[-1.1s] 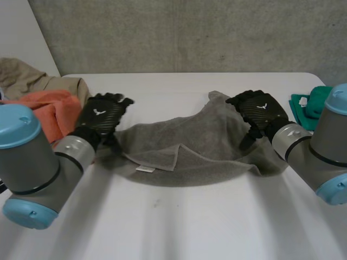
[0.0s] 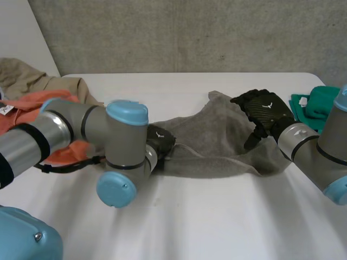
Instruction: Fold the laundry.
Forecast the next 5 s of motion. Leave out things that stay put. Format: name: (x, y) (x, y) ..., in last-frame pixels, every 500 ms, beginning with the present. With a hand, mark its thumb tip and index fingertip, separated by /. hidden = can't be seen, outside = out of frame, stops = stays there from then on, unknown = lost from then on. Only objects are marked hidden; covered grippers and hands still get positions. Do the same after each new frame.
gray towel: (195, 143) (181, 125) (167, 107) (178, 131) (194, 153) (194, 152) (194, 152) (202, 111) (208, 48) (183, 111) (179, 127)
left robot hand: (166, 157)/(175, 144) (164, 94)/(170, 81) (161, 31)/(165, 17) (123, 87)/(129, 71) (120, 142)/(123, 120) (116, 138)/(127, 102) (127, 143)/(141, 113) (126, 93)/(138, 71) (120, 8)/(127, 2) (118, 120)/(121, 112) (110, 129)/(123, 107)
right robot hand: (247, 148)/(231, 101) (220, 161)/(216, 117) (194, 175)/(201, 133) (244, 122)/(236, 108) (243, 132)/(232, 106) (255, 140)/(246, 102) (255, 139)/(248, 124) outside outside (260, 110)/(254, 102) (257, 144)/(252, 134)

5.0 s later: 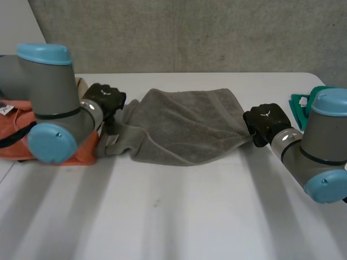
gray towel: (179, 127) (184, 130) (194, 135) (206, 157) (198, 8) (194, 93) (197, 105) (201, 116) (207, 48) (206, 76) (202, 122)
left robot hand: (110, 129)/(123, 107) (114, 140)/(127, 120) (100, 153)/(111, 138) (102, 148)/(113, 135) outside (111, 100)/(115, 91) (112, 101)/(117, 92) (113, 103)/(118, 93) (92, 10)/(97, 2) (107, 141)/(114, 132) (102, 142)/(109, 133)
right robot hand: (257, 144)/(252, 134) (274, 149)/(266, 140) (306, 161)/(293, 152) (298, 158)/(287, 149) outside (285, 102)/(280, 93) (287, 98)/(282, 88) (289, 94)/(284, 83) (342, 4)/(338, 0) (315, 88)/(310, 79) (300, 144)/(294, 133)

